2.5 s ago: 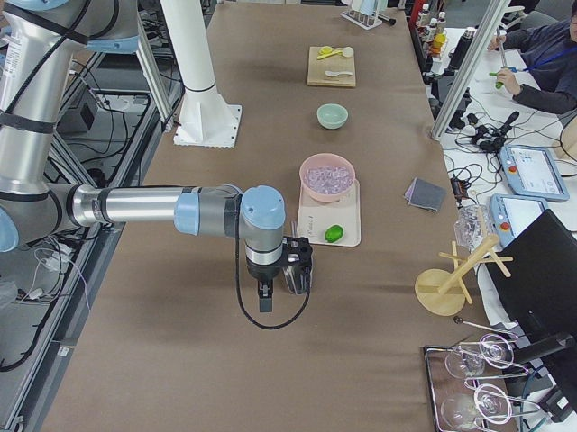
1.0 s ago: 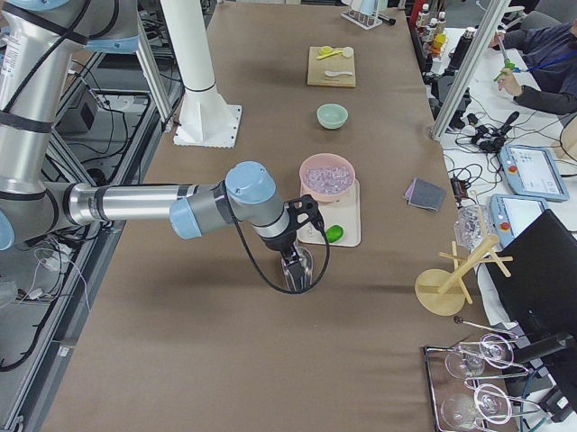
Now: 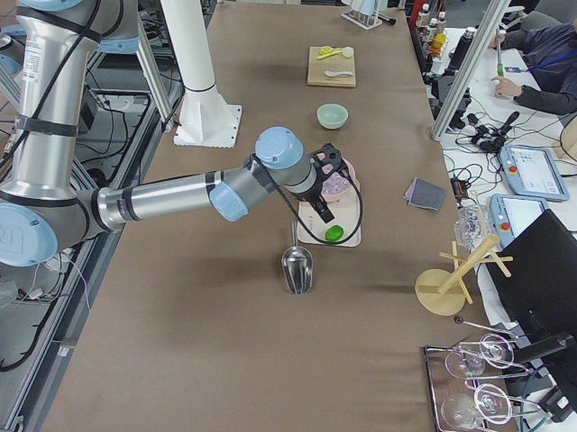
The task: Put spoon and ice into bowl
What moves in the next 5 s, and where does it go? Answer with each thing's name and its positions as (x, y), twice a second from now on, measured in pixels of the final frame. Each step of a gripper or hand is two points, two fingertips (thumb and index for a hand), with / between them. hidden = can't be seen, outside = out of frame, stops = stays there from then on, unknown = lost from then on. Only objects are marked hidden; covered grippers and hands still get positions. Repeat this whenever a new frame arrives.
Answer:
white spoon: (337, 74) (337, 74) (337, 74) (337, 74) (337, 74) (337, 74) (337, 74) (338, 75) (342, 77) (342, 85) (339, 101)
robot's left gripper: outside (345, 7)/(338, 12) (348, 30)/(346, 37) (347, 51)/(346, 60) (344, 61)/(344, 69) (341, 67)/(342, 75) (342, 70)/(342, 75) (342, 72)/(342, 74) (347, 73)/(347, 74) (348, 84)/(349, 85) (341, 100)/(342, 101)
robot's right gripper: (311, 192)/(328, 217) (330, 154)/(343, 176) (333, 145)/(341, 163) (329, 144)/(335, 162) (328, 144)/(333, 161) (327, 144)/(333, 161) (327, 144)/(333, 161) (327, 144)/(333, 161) (327, 144)/(332, 160) (330, 147)/(336, 162) (334, 151)/(341, 165)

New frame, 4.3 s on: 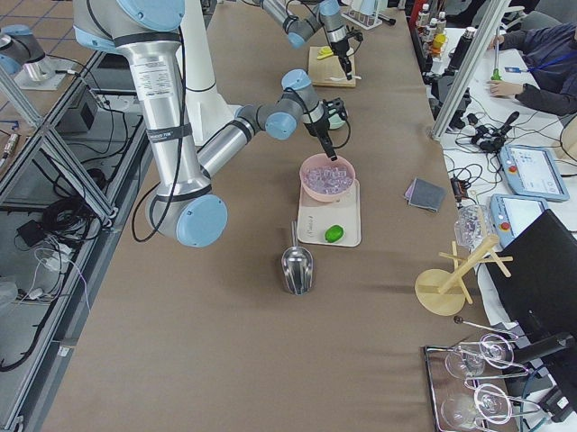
white spoon: (343, 78) (340, 94) (337, 108) (338, 111) stops
hand on the right: (497, 82)/(487, 83) (498, 80)/(488, 80) (499, 77)/(489, 77) (498, 78)/(488, 78) (498, 79)/(488, 79) (497, 80)/(488, 81) (497, 80)/(489, 82) (497, 76)/(489, 79) (498, 69)/(490, 73) (508, 60)/(501, 65) (522, 50)/(515, 56)
robot's left gripper: (349, 77)/(350, 78) (345, 93)/(346, 94) (339, 103)/(340, 104) (336, 104)/(339, 106) (336, 81)/(339, 88) (347, 42)/(345, 50) (348, 31)/(343, 38) stops
robot's right gripper: (328, 143)/(334, 159) (333, 150)/(339, 164) (334, 151)/(341, 165) (335, 153)/(342, 167) (336, 153)/(341, 168) (338, 157)/(339, 173) (338, 165)/(339, 181) (339, 167)/(340, 179) (339, 170)/(340, 180) (340, 172)/(341, 181) (343, 171)/(344, 175)

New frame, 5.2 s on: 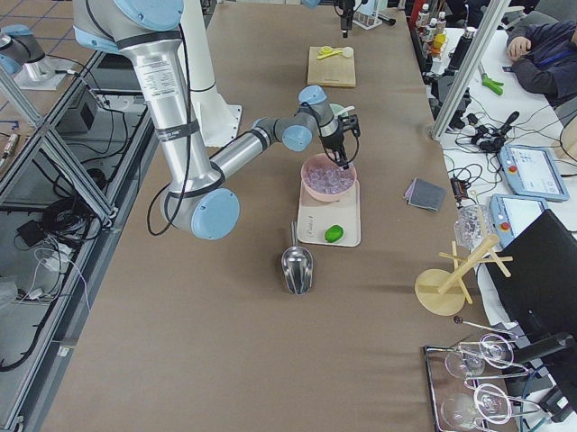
clear ice cube: (346, 168) (344, 150) (342, 131) (336, 122) (330, 115) (328, 116) stops
robot's left gripper: (349, 30)/(344, 38) (354, 7)/(349, 16) outside outside outside outside outside outside outside stops
robot's right gripper: (345, 165)/(346, 170) (349, 142)/(350, 146) (343, 125)/(344, 130) (336, 113)/(336, 117) (331, 110)/(331, 114) (325, 113)/(325, 116) (324, 103)/(325, 113) (336, 95)/(336, 109) (352, 111)/(354, 128) (357, 149)/(363, 167) (334, 211)/(343, 234)

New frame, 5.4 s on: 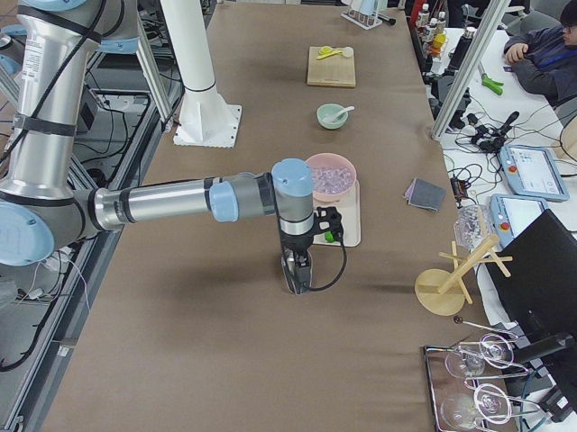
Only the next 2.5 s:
robot's right gripper: (298, 252)/(304, 280) (269, 278)/(270, 309) (269, 273)/(270, 303) stops

